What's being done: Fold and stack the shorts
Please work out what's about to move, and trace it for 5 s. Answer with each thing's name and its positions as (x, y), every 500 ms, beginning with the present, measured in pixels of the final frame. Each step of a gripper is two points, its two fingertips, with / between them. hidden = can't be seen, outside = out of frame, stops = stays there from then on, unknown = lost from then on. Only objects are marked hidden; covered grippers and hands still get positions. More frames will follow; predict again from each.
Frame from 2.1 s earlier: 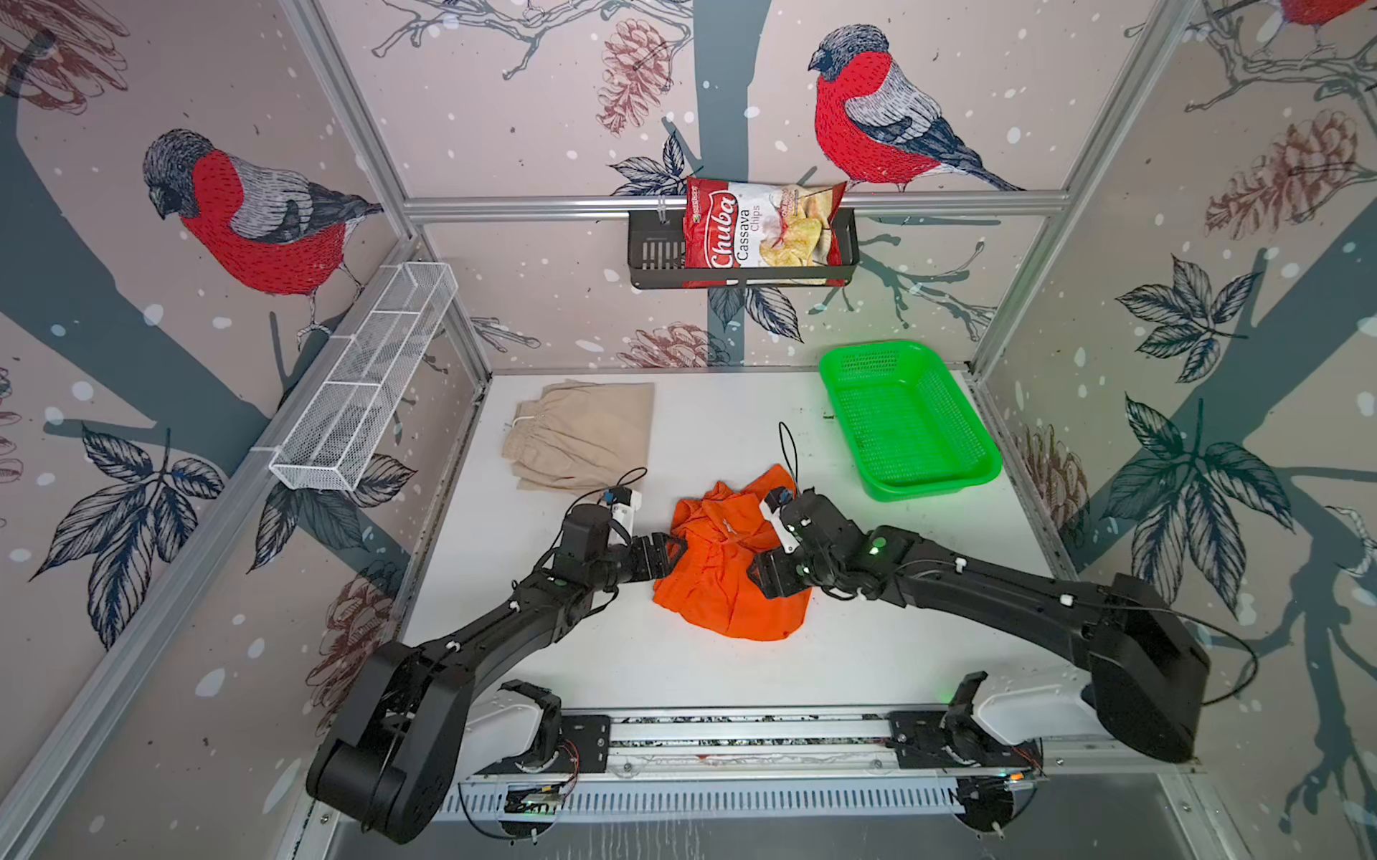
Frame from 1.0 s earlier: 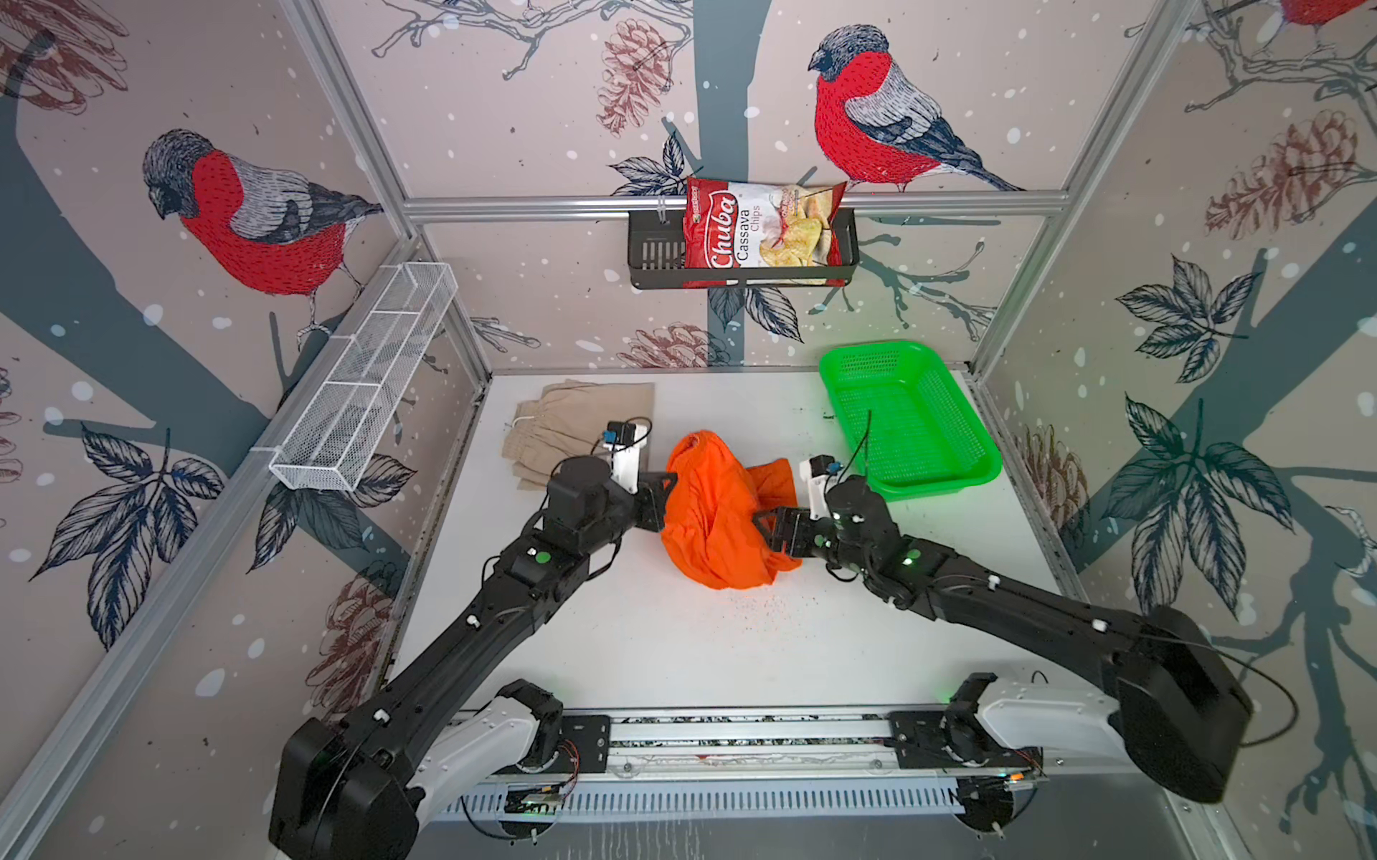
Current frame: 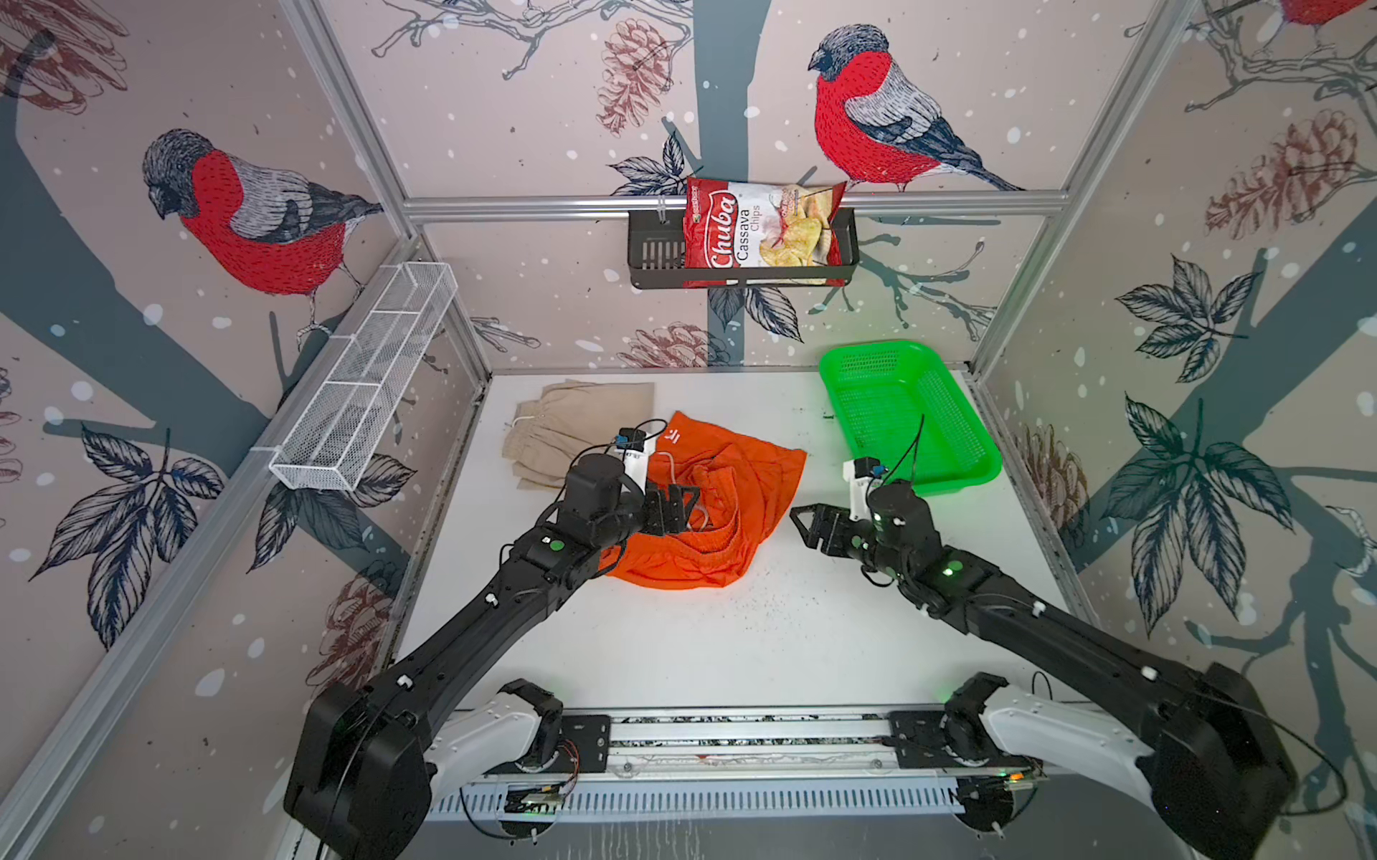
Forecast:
orange shorts: (704, 505) (704, 504) (700, 504) (698, 505) (710, 503) (719, 503) (729, 486) (753, 432) (742, 455) (738, 460) (717, 453)
robot's left gripper: (659, 487)/(699, 492) (678, 515)/(712, 519) (663, 510)/(700, 509) (613, 528)/(654, 519) (625, 544)/(662, 545) (659, 544)/(680, 547) (669, 493)/(671, 494) (641, 404)/(643, 405) (622, 383)/(625, 386) (605, 381)/(608, 383) (630, 382)/(633, 383)
robot's right gripper: (793, 512)/(823, 517) (803, 481)/(836, 490) (723, 488)/(754, 486) (721, 491)/(731, 491) (756, 492)/(759, 493) (754, 490)/(758, 491) (778, 440)/(780, 441) (859, 344)/(861, 344) (876, 355)/(878, 355) (884, 361)/(886, 361) (857, 351)/(859, 351)

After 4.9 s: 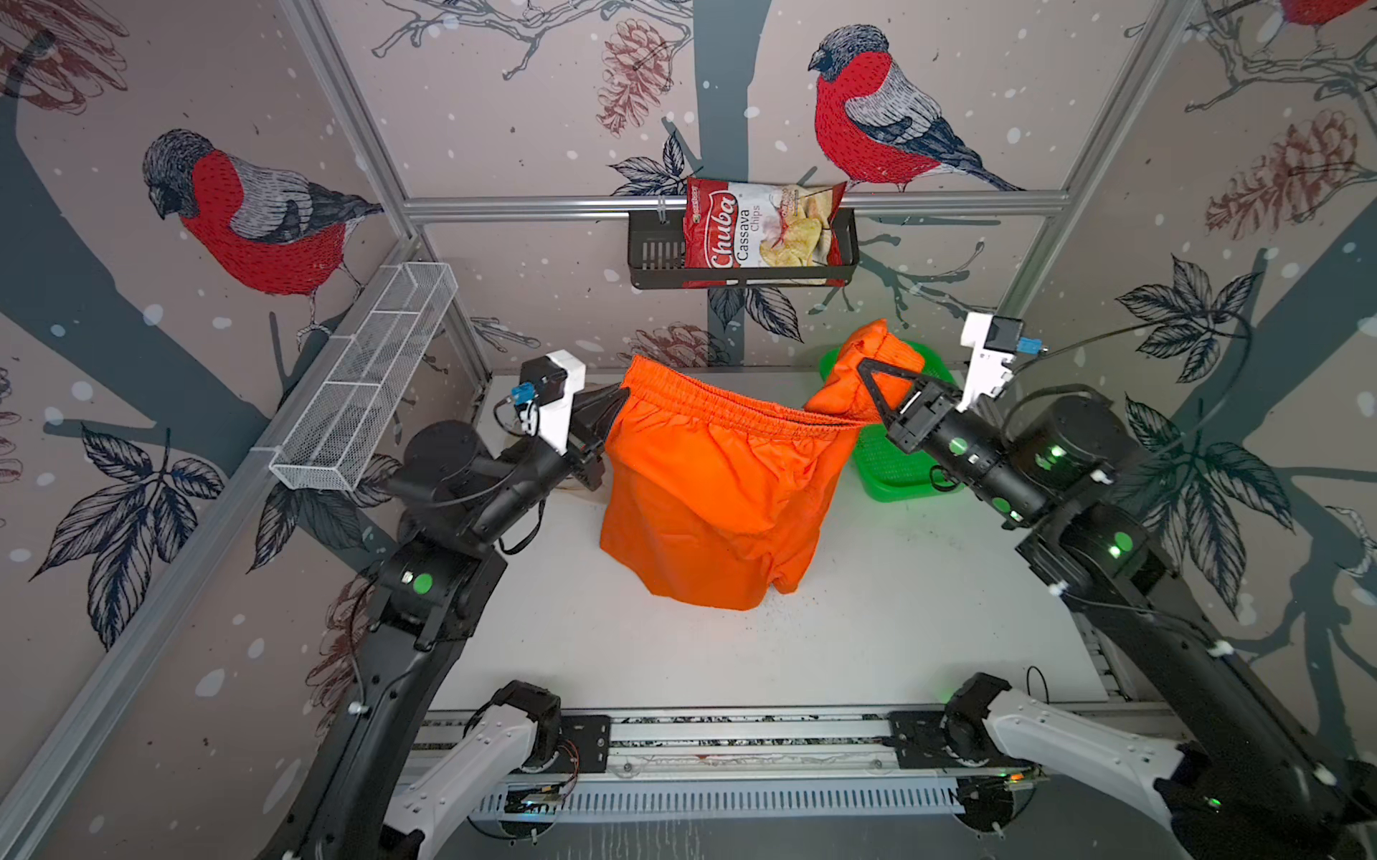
orange shorts: (727, 469) (674, 390) (681, 406) (705, 474) (727, 500) (735, 503) stops
robot's left gripper: (623, 386)/(625, 388) (598, 282)/(601, 283) (671, 425)/(673, 428) (792, 575)/(793, 577) (810, 564)/(834, 611) (714, 529)/(752, 552) (696, 533)/(733, 546) (688, 530)/(726, 541) (675, 525)/(712, 530) (623, 519)/(661, 505) (583, 555)/(612, 528)
robot's right gripper: (864, 361)/(865, 362) (780, 278)/(782, 279) (769, 342)/(770, 343) (790, 434)/(791, 436) (816, 435)/(838, 443) (826, 449)/(853, 455) (826, 445)/(854, 453) (862, 430)/(890, 441) (868, 411)/(896, 423) (824, 435)/(855, 439) (765, 522)/(791, 524)

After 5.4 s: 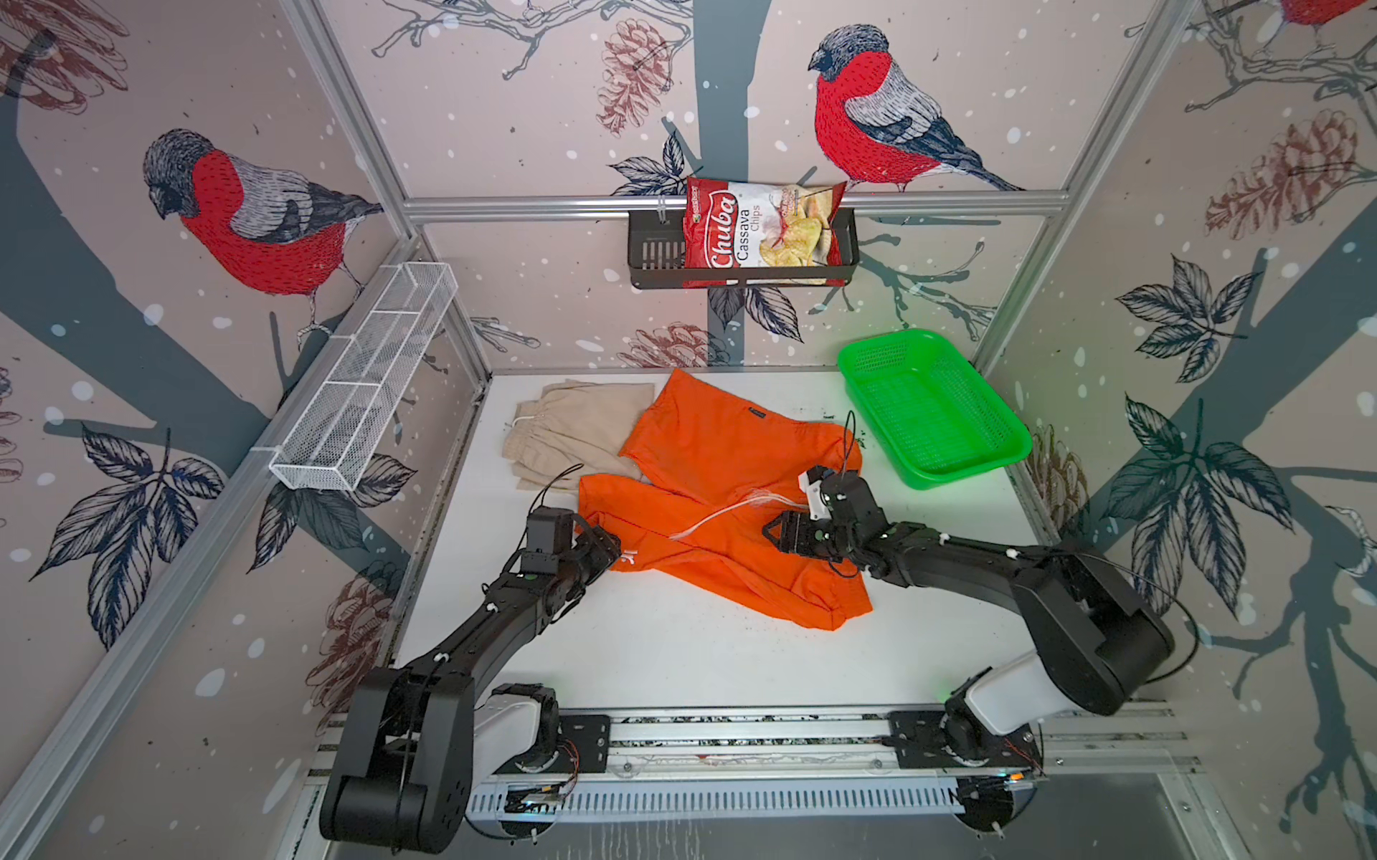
orange shorts: (740, 503) (738, 498) (736, 494) (732, 505) (727, 512) (736, 521) (745, 527) (750, 530) stops
folded beige shorts: (581, 436) (581, 436) (581, 436) (581, 436) (581, 436) (581, 438) (581, 439) (581, 439) (580, 439) (560, 440) (547, 442)
robot's left gripper: (593, 565)/(618, 541) (609, 557)/(612, 554) (599, 563)/(600, 562) (606, 626)/(606, 625) (598, 630)/(616, 606) (603, 598)/(619, 577) (603, 541)/(619, 523) (616, 499)/(634, 484) (617, 422)/(638, 410) (592, 432)/(612, 419) (591, 420)/(613, 407)
robot's right gripper: (763, 531)/(788, 535) (766, 532)/(790, 539) (766, 495)/(793, 503) (783, 497)/(811, 501) (784, 556)/(812, 560) (816, 586)/(846, 597) (798, 541)/(828, 547) (819, 573)/(849, 582) (811, 536)/(840, 544) (803, 533)/(832, 541) (801, 496)/(830, 504)

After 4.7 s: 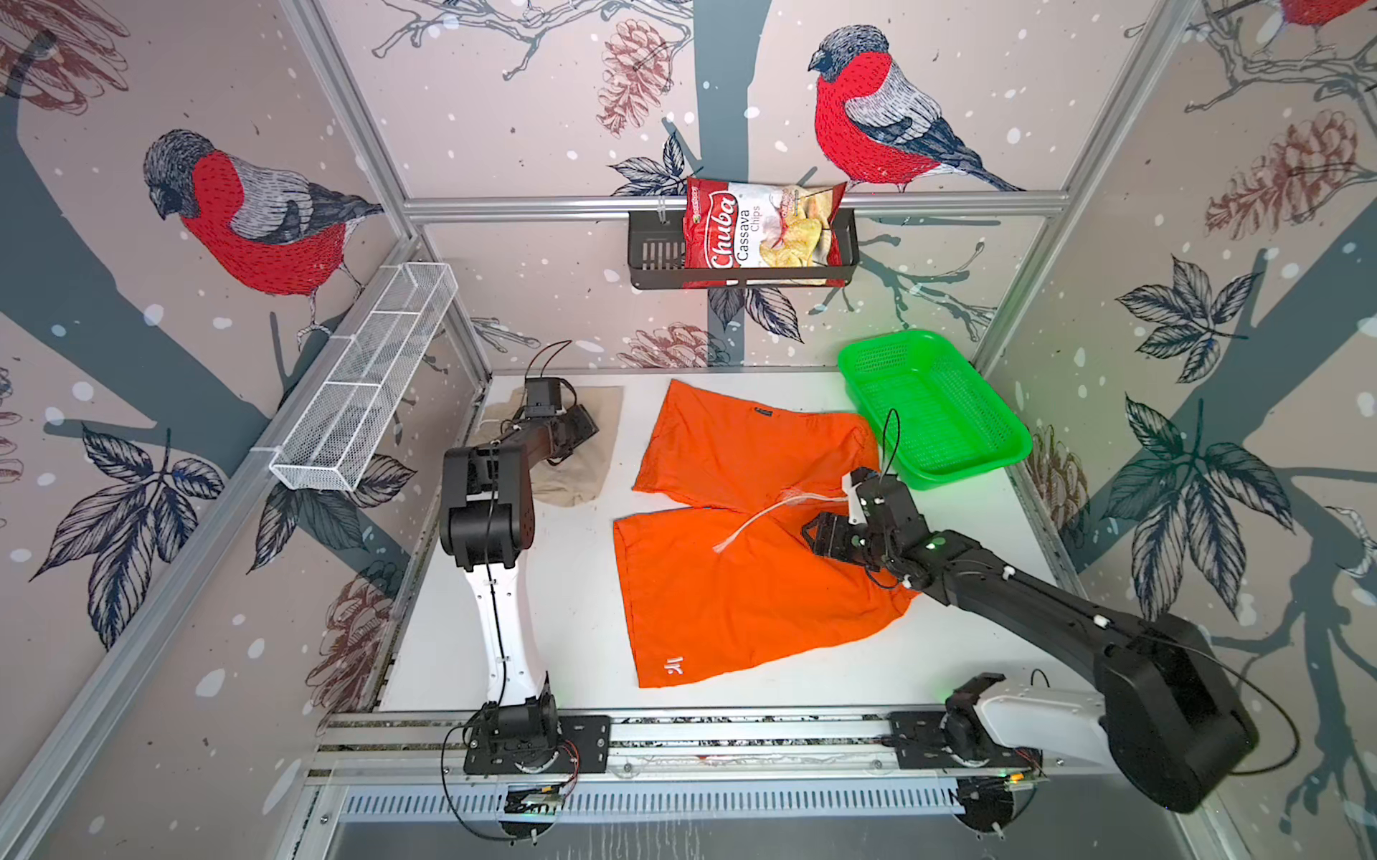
robot's left gripper: (573, 436)/(594, 422) (625, 456)/(643, 447) (647, 491)/(662, 482) (626, 493)/(642, 484) (629, 477)/(648, 467) (655, 455)/(672, 448) (652, 462)/(669, 455) (655, 439)/(672, 432) (653, 451)/(669, 444) (626, 450)/(644, 441) (639, 458)/(660, 451)
robot's right gripper: (802, 529)/(832, 537) (798, 467)/(827, 474) (787, 448)/(816, 452) (799, 442)/(828, 445) (799, 432)/(828, 434) (808, 438)/(837, 440) (826, 403)/(855, 408) (801, 402)/(829, 405) (793, 440)/(820, 444) (800, 441)/(827, 447) (778, 438)/(805, 439)

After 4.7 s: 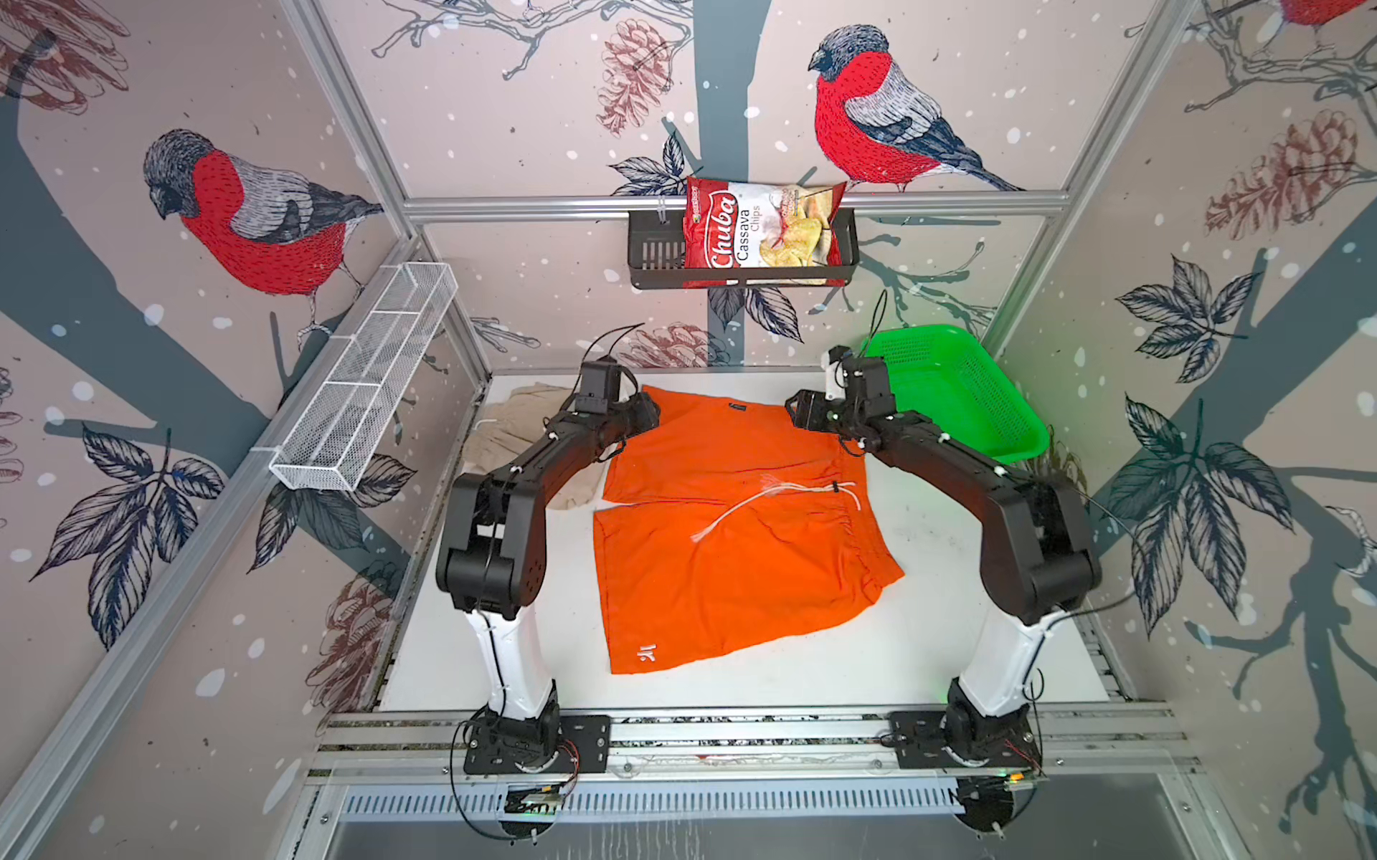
robot's left gripper: (639, 417)/(659, 409) (626, 506)/(647, 498) (617, 550)/(636, 540) (622, 531)/(641, 521) (601, 535)/(616, 526) (600, 541)/(613, 533) (610, 536)/(620, 529) (618, 532)/(622, 529) (610, 536)/(619, 530) stops
robot's right gripper: (787, 404)/(815, 407) (772, 495)/(799, 497) (782, 538)/(809, 544) (791, 539)/(818, 548) (768, 530)/(794, 533) (767, 546)/(793, 549) stops

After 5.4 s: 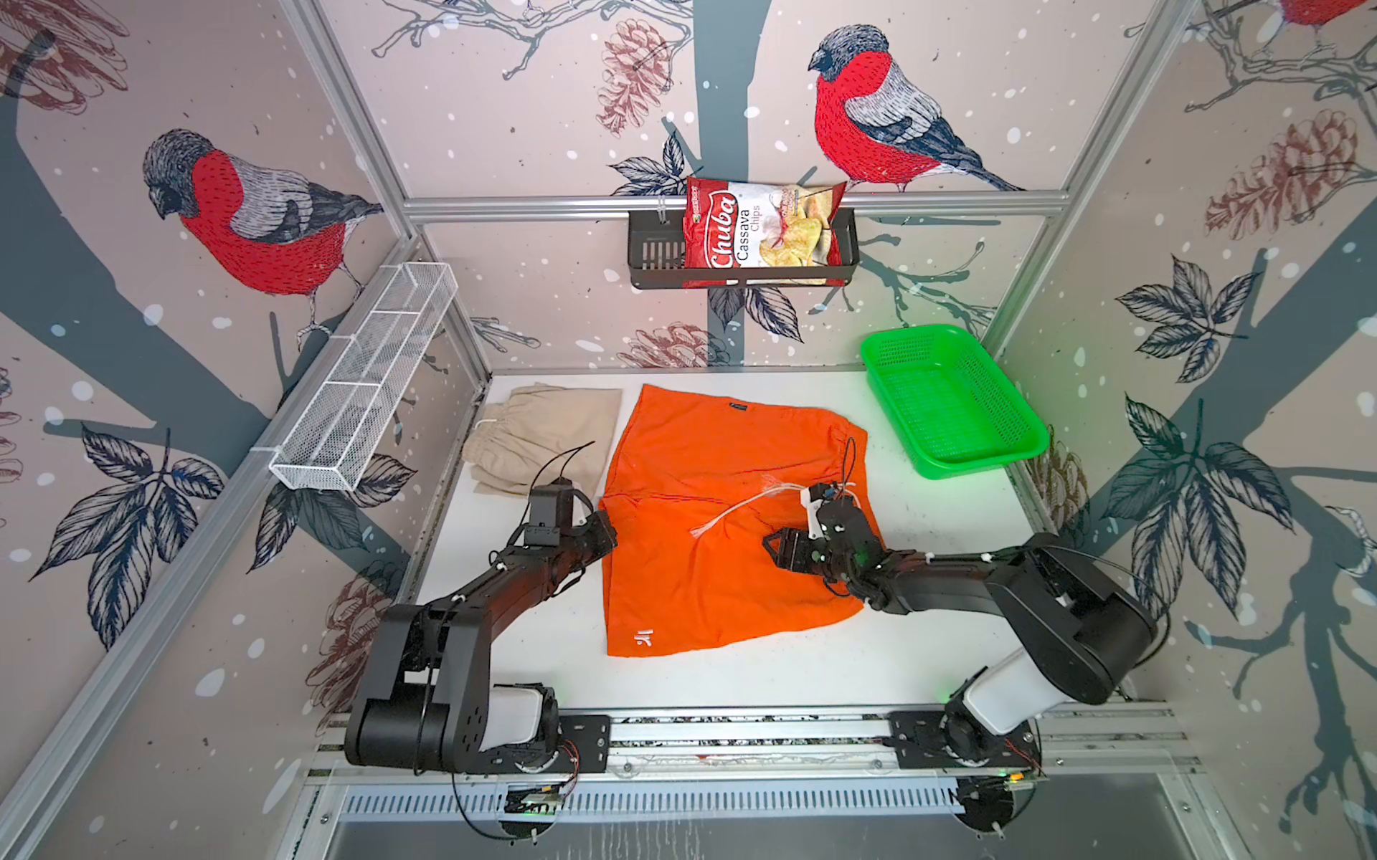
robot's left gripper: (614, 532)/(615, 531) (599, 510)/(600, 509) (599, 525)/(611, 517) (602, 516)/(617, 508) (605, 506)/(616, 501) (613, 494)/(614, 494) (596, 478)/(597, 477) (603, 484)/(614, 477) (589, 480)/(610, 471) (631, 547)/(651, 538) (634, 552)/(653, 543)
robot's right gripper: (765, 542)/(790, 546) (765, 541)/(789, 545) (765, 541)/(790, 545) (765, 540)/(790, 544) (765, 541)/(790, 545) (766, 541)/(790, 545) (770, 539)/(794, 544) (770, 536)/(796, 541) (816, 514)/(840, 524) (870, 547)/(888, 568) (885, 554)/(906, 579)

